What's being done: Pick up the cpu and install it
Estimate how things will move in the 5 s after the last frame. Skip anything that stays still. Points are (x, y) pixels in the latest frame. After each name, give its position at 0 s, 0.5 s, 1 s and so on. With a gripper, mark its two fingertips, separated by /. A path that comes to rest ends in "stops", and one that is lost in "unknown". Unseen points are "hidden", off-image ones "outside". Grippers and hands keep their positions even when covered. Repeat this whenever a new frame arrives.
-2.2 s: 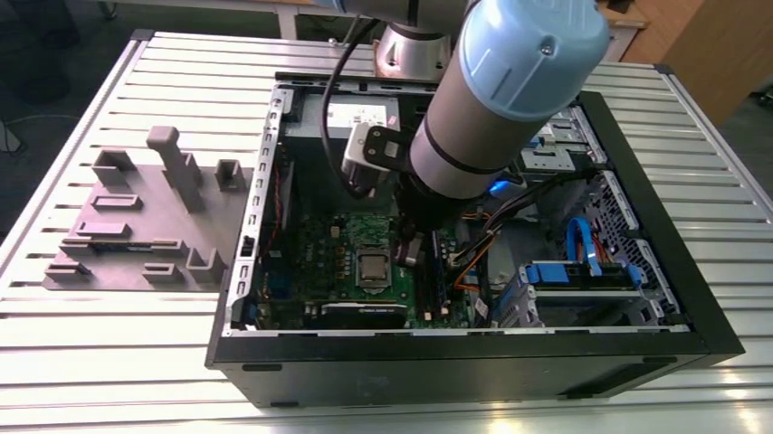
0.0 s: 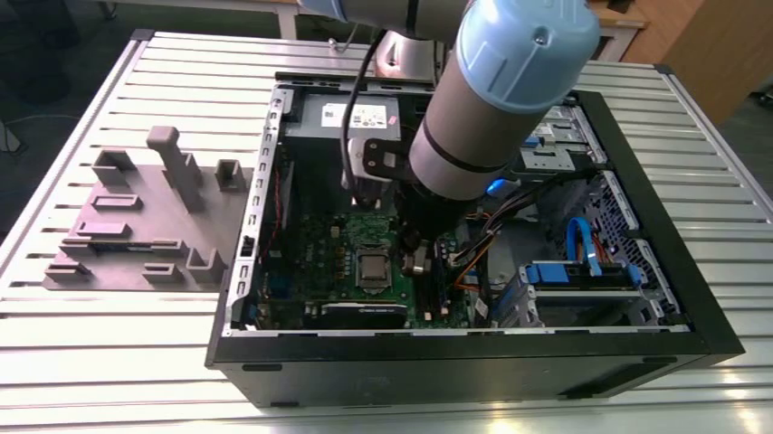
gripper: (401, 261)/(401, 261) (403, 262)/(403, 262) (405, 263)/(405, 263) (406, 264)/(406, 264) (405, 265)/(405, 265) (404, 267)/(404, 267) (402, 269)/(402, 270) (402, 272)/(402, 272) stops

